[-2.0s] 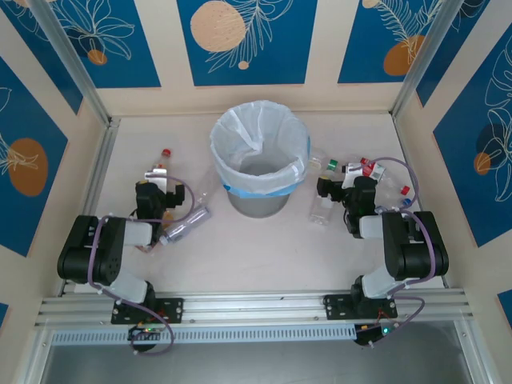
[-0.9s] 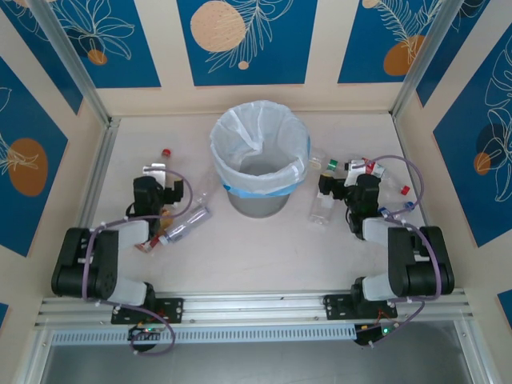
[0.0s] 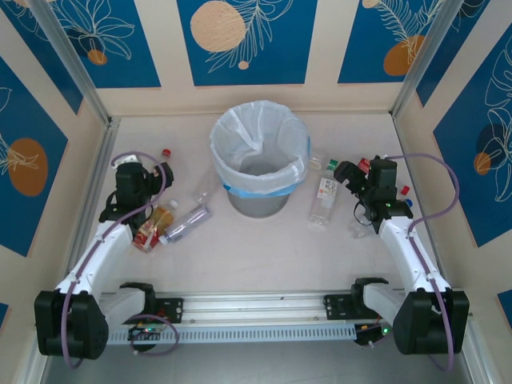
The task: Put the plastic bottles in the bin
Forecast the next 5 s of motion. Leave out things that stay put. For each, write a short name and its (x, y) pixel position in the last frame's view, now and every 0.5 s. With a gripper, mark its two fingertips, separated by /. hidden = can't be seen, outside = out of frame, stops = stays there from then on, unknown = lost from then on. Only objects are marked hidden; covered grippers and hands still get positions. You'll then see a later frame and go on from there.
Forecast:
clear square bottle with white label: (324, 198) (324, 198) (324, 198) (326, 198) (330, 198) (331, 185) (334, 154) (308, 140) (281, 126) (254, 112) (261, 133)
robot's left gripper: (136, 181)/(163, 168) (142, 185)/(167, 173) (157, 187)/(180, 178) (156, 188)/(177, 176) (155, 184)/(178, 173) (151, 187)/(172, 173) (152, 189)/(172, 174) (156, 190)/(175, 175) (159, 188)/(178, 173) stops
robot's right gripper: (343, 169)/(365, 185) (328, 189)/(352, 203) (318, 185)/(342, 195) (317, 187)/(338, 193) (322, 187)/(339, 191) (326, 168)/(344, 175) (330, 139)/(348, 145) (301, 108)/(319, 104) (273, 84)/(291, 75) (245, 100)/(261, 93) (241, 110)/(264, 101)

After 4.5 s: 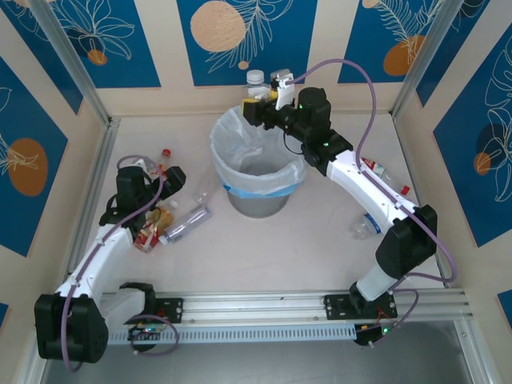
clear square bottle with white label: (254, 112) (261, 133) (267, 154) (268, 169) (263, 173) stops
clear bottle with red cap and label: (157, 180) (157, 180) (157, 180) (157, 180) (157, 180) (157, 180) (157, 180) (157, 180) (158, 180) (159, 171) (164, 151)
robot's left gripper: (159, 187)/(180, 173) (158, 188)/(179, 174) (153, 182)/(177, 169) (147, 178)/(173, 168) (142, 181)/(168, 174) (145, 164)/(171, 162) (149, 162)/(175, 161) (155, 170)/(177, 169) (161, 169)/(173, 169) (162, 160)/(174, 159) (163, 134)/(175, 131)
robot's right gripper: (245, 100)/(261, 93) (241, 110)/(264, 101) (248, 112)/(274, 101) (294, 125)/(323, 123) (324, 152)/(350, 162) (331, 153)/(356, 166) (334, 156)/(358, 169) (335, 159)/(360, 173) (336, 159)/(361, 173) (335, 160)/(360, 174) (322, 159)/(346, 168)

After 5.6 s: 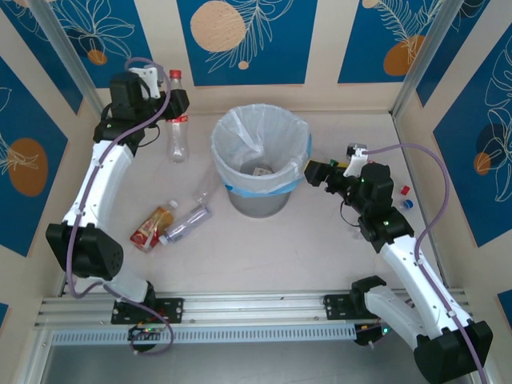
clear bottle with red cap and label: (178, 119) (195, 102) (229, 88) (247, 110) (258, 136) (262, 163) (263, 168) stops
robot's left gripper: (174, 99)/(186, 97) (194, 80)/(206, 81) (228, 64)/(240, 68) (254, 86)/(266, 92) (265, 120)/(276, 126) (265, 129)/(281, 139) (266, 126)/(283, 136) (256, 111)/(278, 125) (224, 123)/(252, 134) (185, 142)/(217, 143) (172, 149)/(204, 145)
robot's right gripper: (310, 161)/(334, 164) (305, 173)/(330, 173) (305, 176)/(330, 176) (308, 179)/(334, 179) (308, 179)/(334, 179) (309, 179)/(334, 180) (310, 178)/(335, 179) (312, 177)/(337, 179) (321, 168)/(345, 176) (355, 176)/(377, 197) (372, 196)/(391, 220)

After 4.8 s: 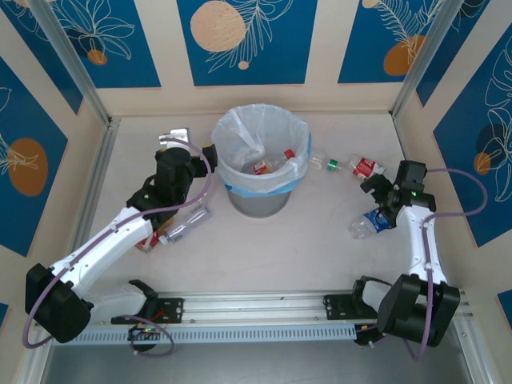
Pepsi bottle with blue cap: (379, 220) (379, 220) (379, 219) (378, 217) (377, 216) (378, 215) (376, 206) (368, 188) (358, 170) (349, 160) (322, 124)
robot's left gripper: (175, 149)/(207, 146) (167, 160)/(198, 156) (155, 165)/(187, 159) (148, 168)/(180, 161) (146, 170)/(178, 162) (143, 173)/(174, 164) (143, 174)/(175, 165) (146, 174)/(177, 165) (151, 175)/(181, 165) (154, 172)/(183, 162) (157, 172)/(186, 162)
robot's right gripper: (369, 188)/(388, 212) (373, 204)/(391, 228) (368, 207)/(384, 230) (367, 208)/(380, 232) (367, 210)/(378, 230) (369, 213)/(376, 227) (372, 204)/(379, 219) (361, 186)/(371, 199) (351, 172)/(353, 174) (338, 161)/(342, 163) (304, 128)/(308, 127)

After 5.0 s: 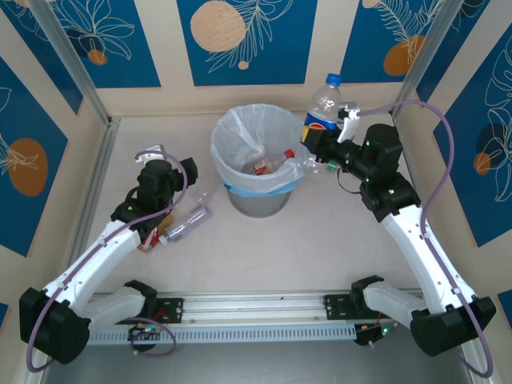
Pepsi bottle with blue cap: (322, 124) (281, 113) (271, 118) (268, 129) (269, 134) (261, 155) (256, 167) stops
robot's left gripper: (157, 172)/(186, 162) (162, 173)/(190, 164) (163, 174)/(191, 164) (164, 174)/(192, 165) (164, 174)/(192, 165) (165, 174)/(192, 165) (165, 176)/(193, 167) (164, 177)/(192, 168) (154, 198)/(184, 189) (163, 214)/(192, 207) (171, 219)/(199, 214)
robot's right gripper: (305, 128)/(309, 128) (268, 115)/(272, 113) (259, 120)/(263, 118) (257, 127)/(269, 121) (257, 127)/(272, 121) (254, 134)/(271, 128) (249, 132)/(268, 124) (253, 140)/(280, 129) (272, 145)/(301, 137) (287, 151)/(315, 145) (326, 169)/(354, 177)

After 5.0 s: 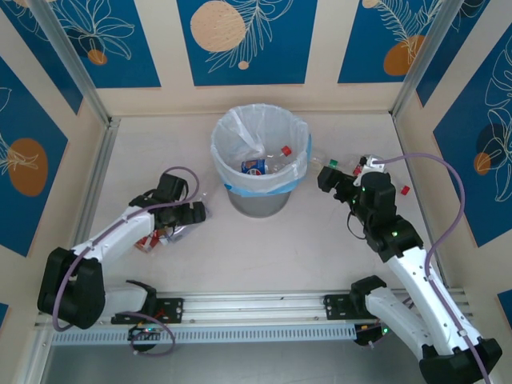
bluish clear bottle with white cap: (186, 224) (194, 230) (199, 235) (203, 239) (204, 239) (202, 235) (191, 213) (182, 186) (178, 162) (200, 145) (228, 128)
amber bottle with red label: (153, 227) (154, 229) (143, 225) (138, 225) (145, 227) stops
robot's left gripper: (171, 219)/(199, 214) (179, 227)/(205, 220) (187, 233)/(212, 229) (193, 238)/(220, 244) (198, 237)/(216, 243) (197, 233)/(211, 236) (185, 216)/(200, 216) (175, 185)/(190, 183) (170, 162)/(186, 161) (185, 116)/(202, 116) (227, 103)/(241, 105)
robot's right gripper: (326, 169)/(354, 177) (329, 168)/(355, 179) (326, 170)/(351, 181) (323, 170)/(349, 181) (324, 170)/(349, 181) (324, 174)/(350, 185) (318, 189)/(346, 195) (301, 200)/(328, 193) (301, 206)/(328, 195) (300, 209)/(326, 198) (300, 212)/(326, 201)

